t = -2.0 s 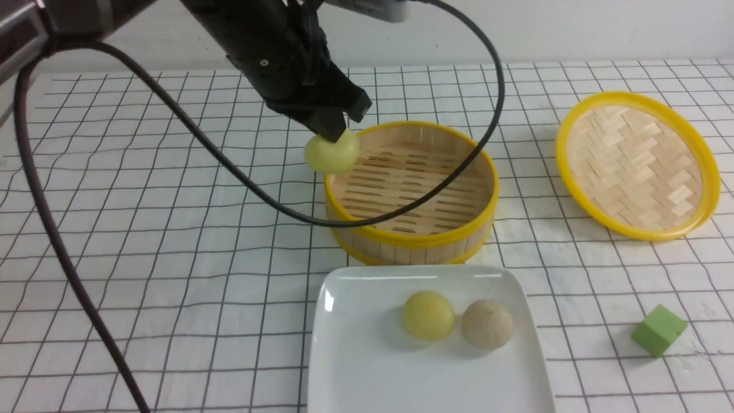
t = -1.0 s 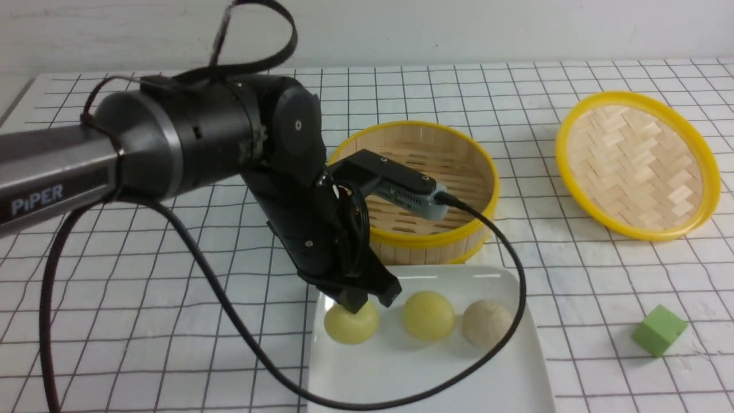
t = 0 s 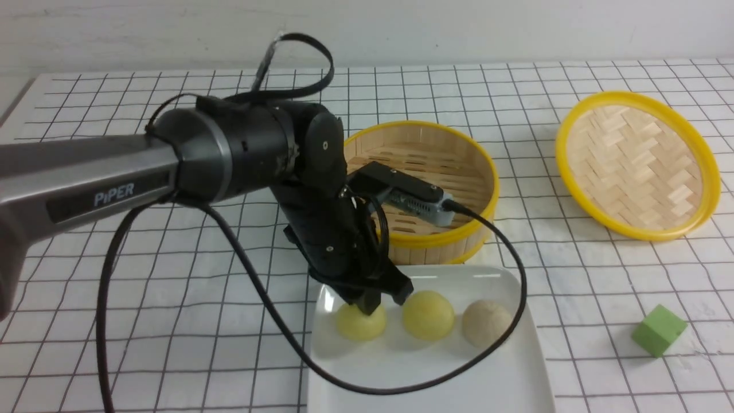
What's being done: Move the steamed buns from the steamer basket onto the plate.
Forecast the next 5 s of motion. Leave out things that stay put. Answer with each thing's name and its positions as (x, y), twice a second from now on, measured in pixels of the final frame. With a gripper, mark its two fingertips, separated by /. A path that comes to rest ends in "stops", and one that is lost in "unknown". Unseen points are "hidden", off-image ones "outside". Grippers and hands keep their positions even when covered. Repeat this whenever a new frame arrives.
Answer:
yellow steamed bun: (361, 318) (359, 333) stops
robot's left gripper: (362, 298)/(373, 305) (334, 186)/(382, 209) outside outside outside outside outside outside outside outside outside
robot's right gripper: outside outside outside outside outside outside outside outside outside outside (721, 411)/outside

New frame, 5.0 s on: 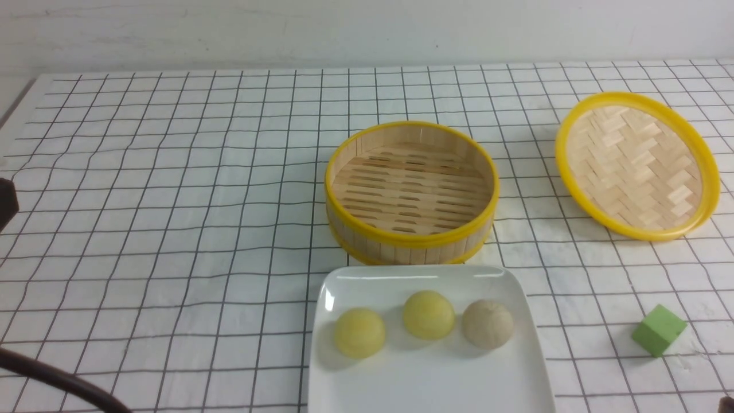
robot's left gripper: outside outside/(3, 190) outside/(2, 190) outside/(2, 190) outside/(2, 190) outside/(2, 189) outside outside (9, 311)/(32, 309) outside outside
robot's right gripper: (721, 411)/outside (708, 409)/(731, 394) outside outside outside stops

